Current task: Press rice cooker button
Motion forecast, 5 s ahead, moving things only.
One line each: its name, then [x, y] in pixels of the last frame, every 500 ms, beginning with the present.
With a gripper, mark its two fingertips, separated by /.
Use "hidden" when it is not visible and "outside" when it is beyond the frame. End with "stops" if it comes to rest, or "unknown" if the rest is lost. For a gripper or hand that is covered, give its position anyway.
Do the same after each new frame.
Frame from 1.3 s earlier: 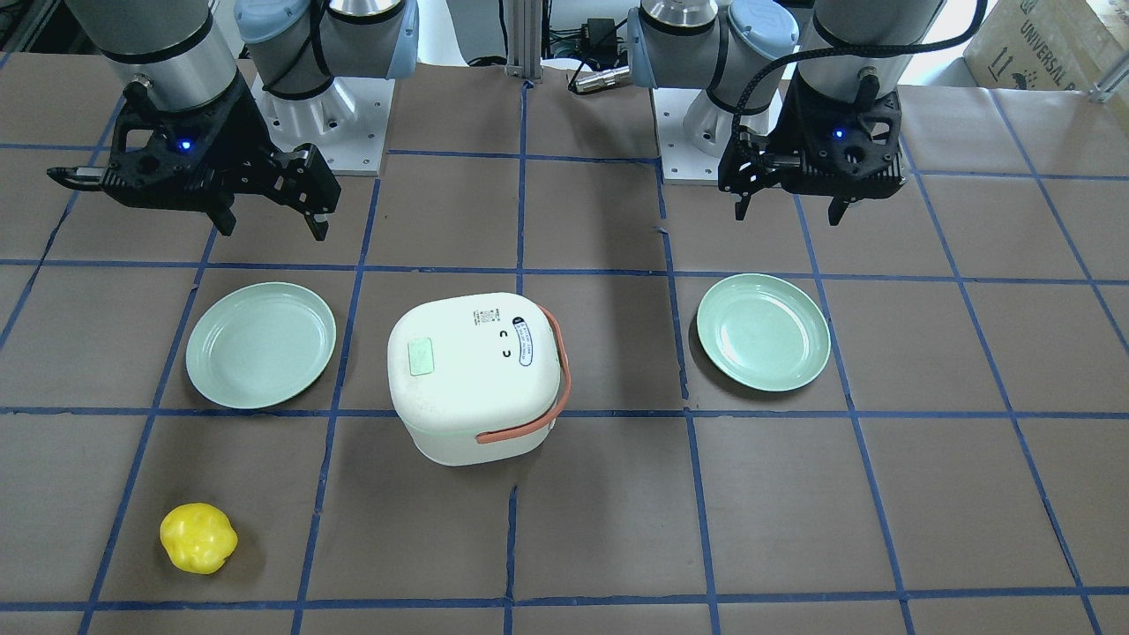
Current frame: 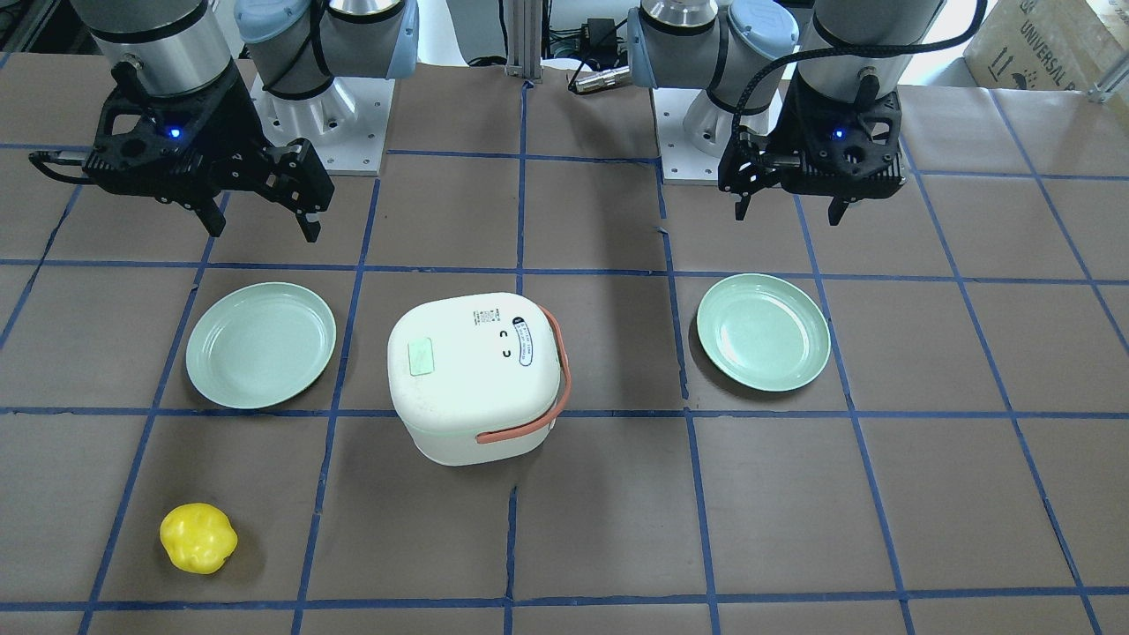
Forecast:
robot's right gripper: [312, 237]/[224, 231] [314, 240]/[226, 235] [299, 249]/[266, 248] [316, 270]/[315, 270] [383, 318]/[382, 318] [400, 353]/[400, 353] [407, 365]/[406, 365] [409, 365]/[409, 365] [411, 359]/[411, 359] [419, 355]/[419, 355] [421, 357]/[421, 357]

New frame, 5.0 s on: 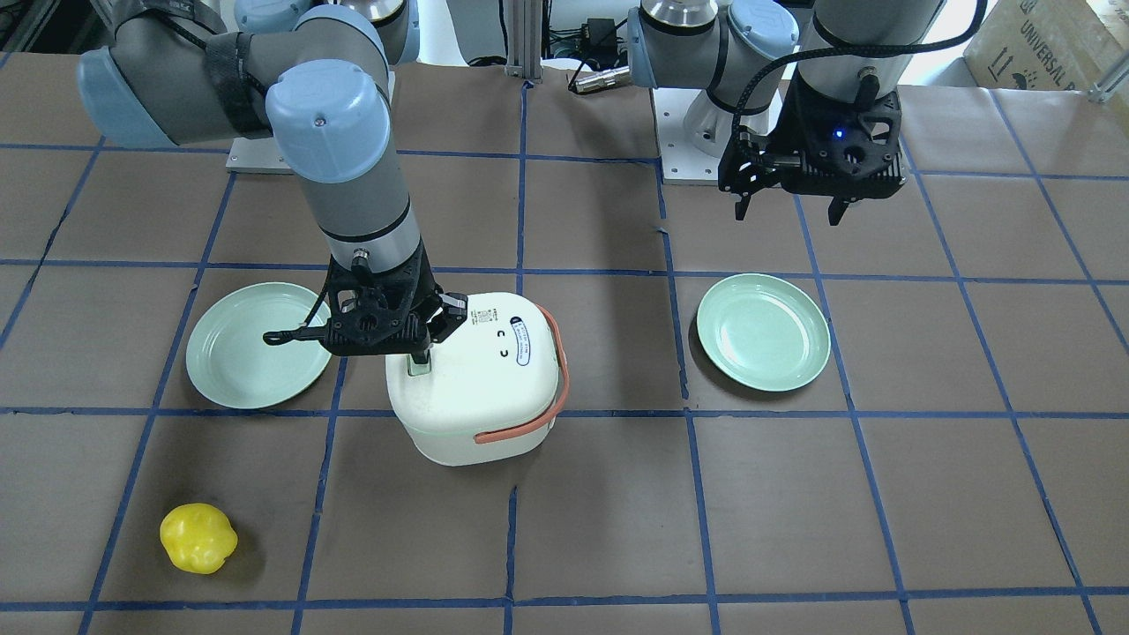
robot's right gripper: [422, 357]/[421, 357] [418, 359]/[418, 359] [410, 326]/[410, 326] [412, 287]/[367, 287] [361, 294]/[268, 288] [296, 289]/[202, 276] [244, 271]/[150, 260] [250, 262]/[159, 252] [254, 263]/[164, 251] [248, 260]/[154, 251] [249, 258]/[155, 251]

